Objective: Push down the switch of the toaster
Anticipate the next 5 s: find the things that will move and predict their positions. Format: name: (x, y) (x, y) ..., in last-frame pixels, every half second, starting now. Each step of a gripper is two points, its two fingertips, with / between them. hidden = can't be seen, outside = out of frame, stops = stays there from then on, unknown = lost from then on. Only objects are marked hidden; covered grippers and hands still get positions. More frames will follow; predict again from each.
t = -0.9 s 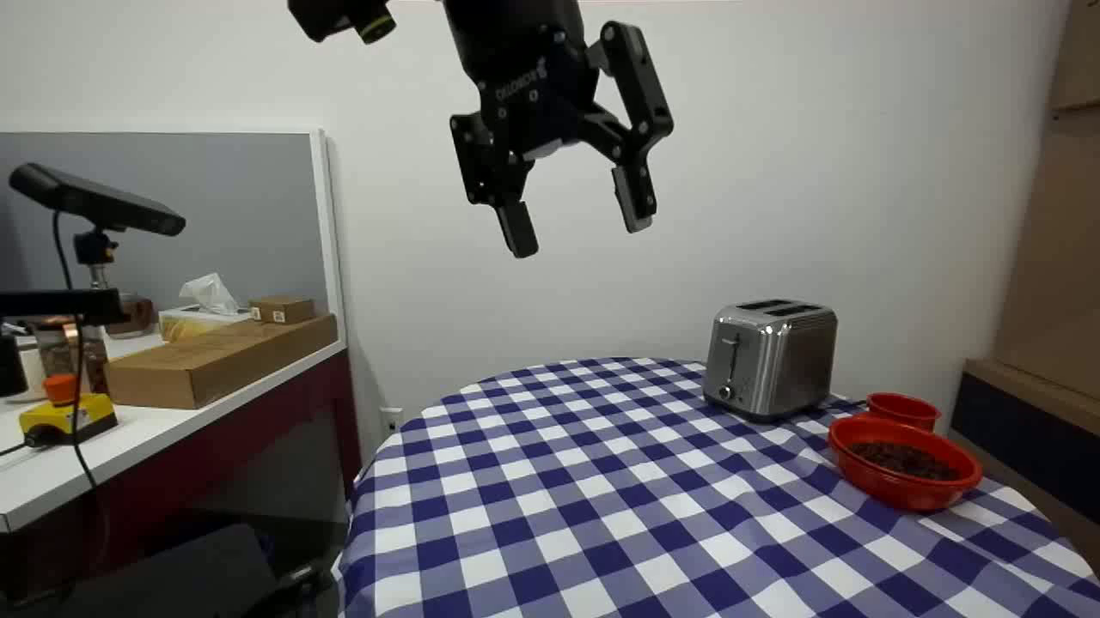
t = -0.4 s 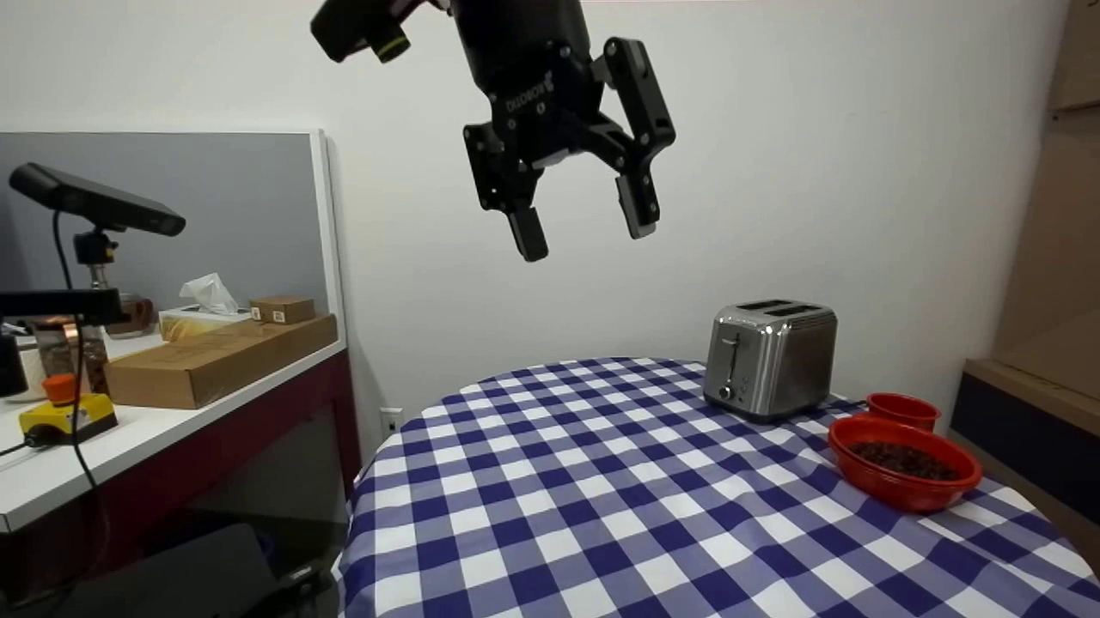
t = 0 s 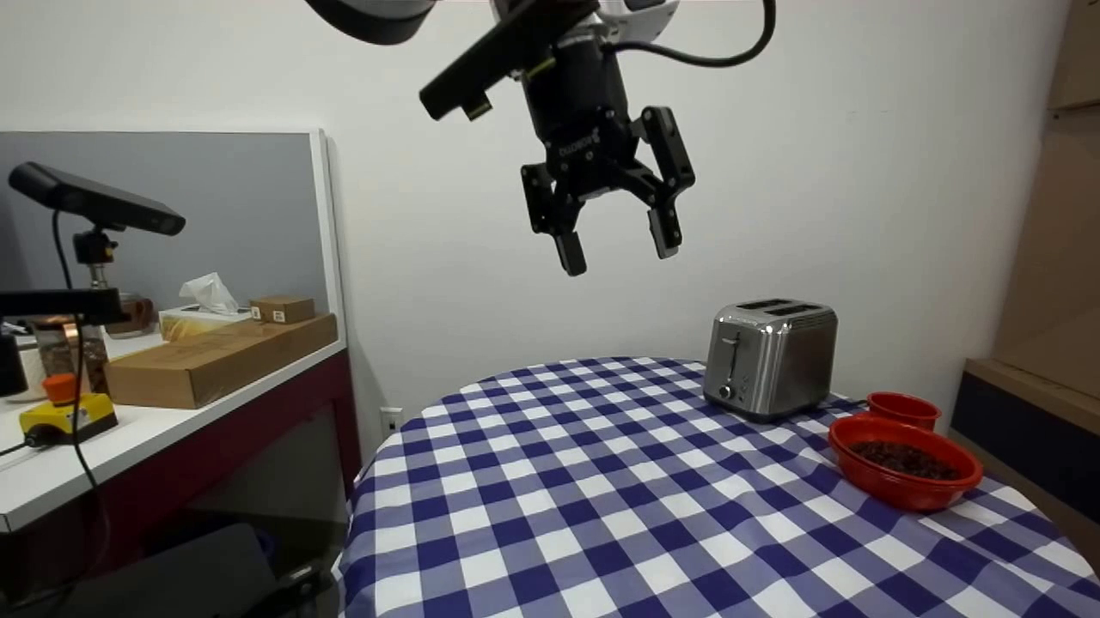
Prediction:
black toaster lever: (729, 340) (729, 340) (729, 340) (729, 340) (729, 340) (729, 340) (729, 341) (729, 343) (728, 364) (727, 376) (727, 376)
gripper: (667, 256)/(583, 275) (725, 248)/(652, 265) (737, 247)/(680, 257) (735, 269)/(712, 273) (735, 288)/(735, 288) (730, 305)/(729, 306) (729, 318)/(728, 318) (733, 343)/(732, 343) (733, 363)/(733, 363) (733, 376)/(732, 376) (737, 382)/(724, 381)

